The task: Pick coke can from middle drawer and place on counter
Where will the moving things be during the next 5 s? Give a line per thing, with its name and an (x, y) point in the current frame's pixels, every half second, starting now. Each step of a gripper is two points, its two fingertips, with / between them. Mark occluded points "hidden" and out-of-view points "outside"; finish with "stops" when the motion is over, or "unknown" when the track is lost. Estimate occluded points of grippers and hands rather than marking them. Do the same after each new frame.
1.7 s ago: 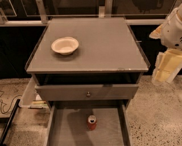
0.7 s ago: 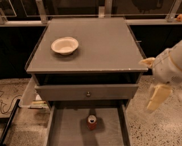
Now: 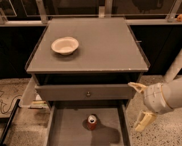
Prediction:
robot gripper with yellow fingers: (129, 84)/(136, 130) (125, 87)/(134, 130) (123, 88)/(132, 130) (120, 96)/(124, 135) (117, 102)/(119, 138) (113, 107)/(113, 141) (111, 109)/(110, 142) (108, 109)/(107, 142) (106, 109)/(104, 141) (104, 109)/(102, 140) (102, 110)/(100, 140)

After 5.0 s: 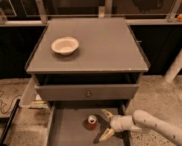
red coke can: (92, 123) (92, 123) (92, 123) (92, 123) (92, 123) (92, 123) (92, 123) (92, 122) (94, 122) (100, 119) (108, 108)
robot gripper with yellow fingers: (102, 110)/(100, 140) (98, 108)/(97, 138) (96, 108)/(95, 137) (94, 108)/(93, 137) (92, 108)/(90, 137) (91, 111)/(89, 134) (90, 114)/(89, 130) (89, 116)/(88, 128) (90, 116)/(89, 128) (95, 112)/(95, 125) (104, 101)/(103, 115)

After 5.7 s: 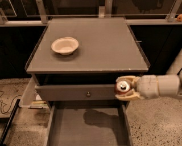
red coke can: (122, 88) (126, 85) (124, 75) (118, 60) (106, 45) (108, 39) (109, 39) (108, 43) (106, 45) (105, 46) (104, 47)
robot gripper with yellow fingers: (117, 80)/(116, 96) (120, 76)/(119, 93) (118, 65)/(119, 82) (111, 50)/(114, 67) (100, 34)/(104, 50) (104, 28)/(104, 42) (106, 28)/(103, 42) (106, 32)/(102, 44) (105, 34)/(100, 46) (104, 35)/(99, 46) (102, 36)/(98, 47)

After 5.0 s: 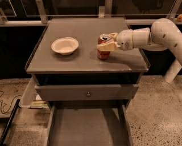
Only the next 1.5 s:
robot gripper with yellow fingers: (102, 36)/(98, 47) (102, 36)/(98, 47) (103, 36)/(98, 49) (104, 35)/(98, 53)

